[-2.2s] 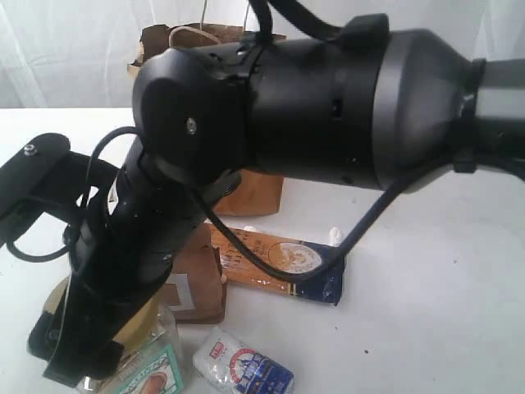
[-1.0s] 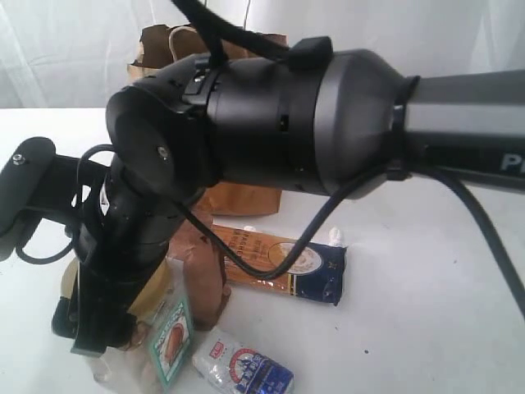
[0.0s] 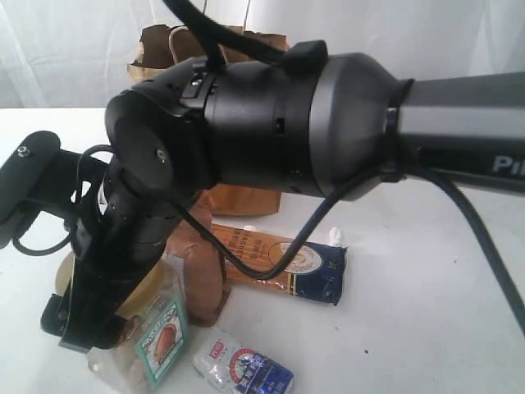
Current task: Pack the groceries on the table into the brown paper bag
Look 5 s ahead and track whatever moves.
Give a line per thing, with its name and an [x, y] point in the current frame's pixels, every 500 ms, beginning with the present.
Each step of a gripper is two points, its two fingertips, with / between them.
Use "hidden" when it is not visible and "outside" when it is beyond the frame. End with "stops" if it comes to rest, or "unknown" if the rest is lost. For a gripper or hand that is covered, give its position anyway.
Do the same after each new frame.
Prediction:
clear nut jar with gold lid: [126, 321] [126, 322] [123, 320] [74, 255] [32, 143] [71, 10] [182, 9] [200, 4] [223, 6] [225, 26] [223, 53]
robot's right gripper: [74, 331]/[122, 230] [70, 328]/[129, 232] [78, 334]/[144, 254] [69, 321]/[139, 242] outside/[59, 84] outside outside outside outside outside [189, 6]/[259, 6]

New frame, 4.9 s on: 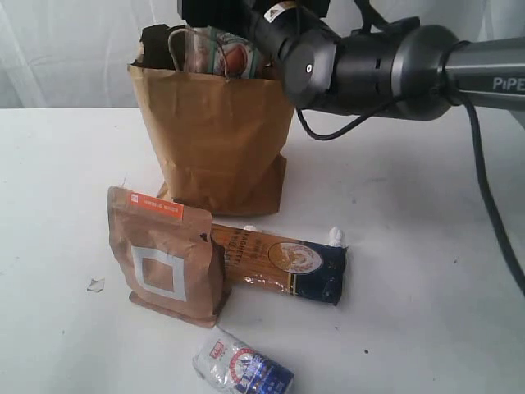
clear nut jar with gold lid: [223, 49] [222, 64] [222, 71] [222, 76] hidden hidden [244, 119] hidden hidden [244, 119] [244, 119]
robot's right gripper: outside [188, 26]/[255, 17] [187, 33]/[253, 23] [185, 44]/[250, 33] [180, 49]/[252, 37] [178, 44]/[250, 32] [170, 45]/[251, 17] [211, 159]/[274, 108] [199, 257]/[239, 176] [173, 265]/[215, 196] [170, 281]/[211, 216]

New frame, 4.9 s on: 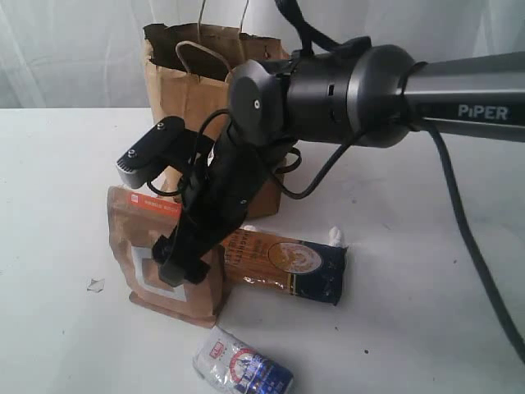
brown coffee pouch: [167, 256] [168, 255] [168, 246] [151, 204] [95, 97] [51, 5] hidden hidden [205, 25] [212, 72] [213, 94]
robot's right gripper: [169, 279]/[211, 214] [177, 271]/[205, 227] [174, 259]/[194, 233] [165, 214]/[184, 191] [88, 122]/[118, 108] outside outside outside outside outside [187, 3]/[204, 0]

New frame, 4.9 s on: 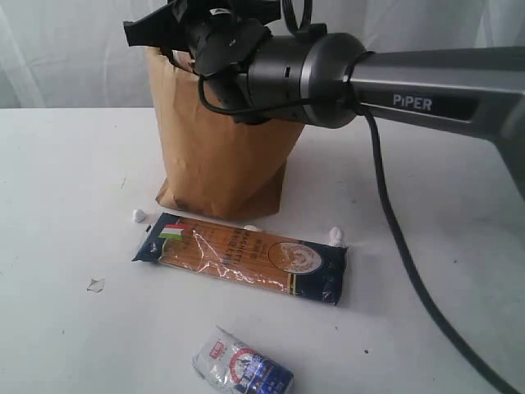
robot's right gripper: [187, 3]/[204, 0] [185, 3]/outside [186, 1]/outside outside outside [239, 150]/[239, 150] [315, 340]/[315, 340] outside/[292, 343] [195, 285]/[237, 218] [214, 264]/[263, 226] [253, 301]/[292, 261]

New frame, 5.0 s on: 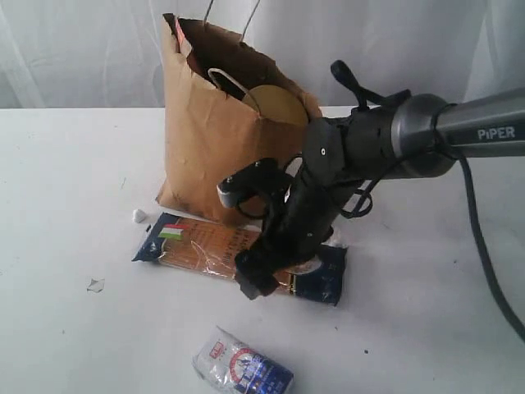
spaghetti packet: [242, 259] [247, 268] [247, 268] [246, 291] [245, 301] [245, 301] [245, 301] [245, 293] [232, 270] [209, 230] [173, 145]
robot's right gripper: [249, 293]/[291, 256] [245, 323]/[285, 280] [247, 252]/[278, 203] [246, 330]/[282, 287] [215, 291]/[254, 253] [188, 281]/[219, 233] [193, 293]/[223, 247] [197, 286]/[214, 261] [190, 260]/[202, 243] [177, 204]/[190, 189] [161, 110]/[175, 97]

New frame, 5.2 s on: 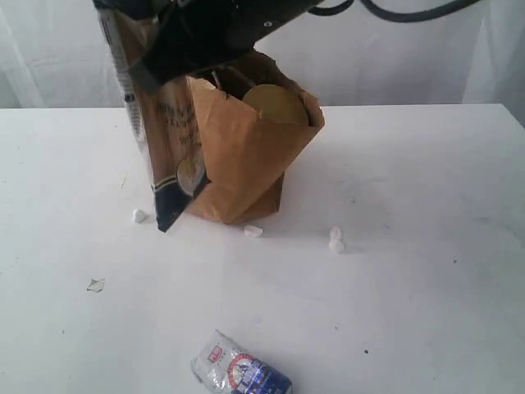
brown coffee pouch: [215, 92] [215, 92] [215, 92] [215, 92] [215, 92] hidden hidden hidden hidden hidden [213, 111]
spaghetti packet: [157, 103] [203, 18] [221, 4] [228, 6] [217, 9] [197, 12] [196, 34] [200, 48] [197, 54] [199, 69] [221, 115]
robot's right gripper: [153, 58]/[170, 46] outside outside outside outside outside outside outside outside [162, 13]/outside [160, 31]/[193, 7]

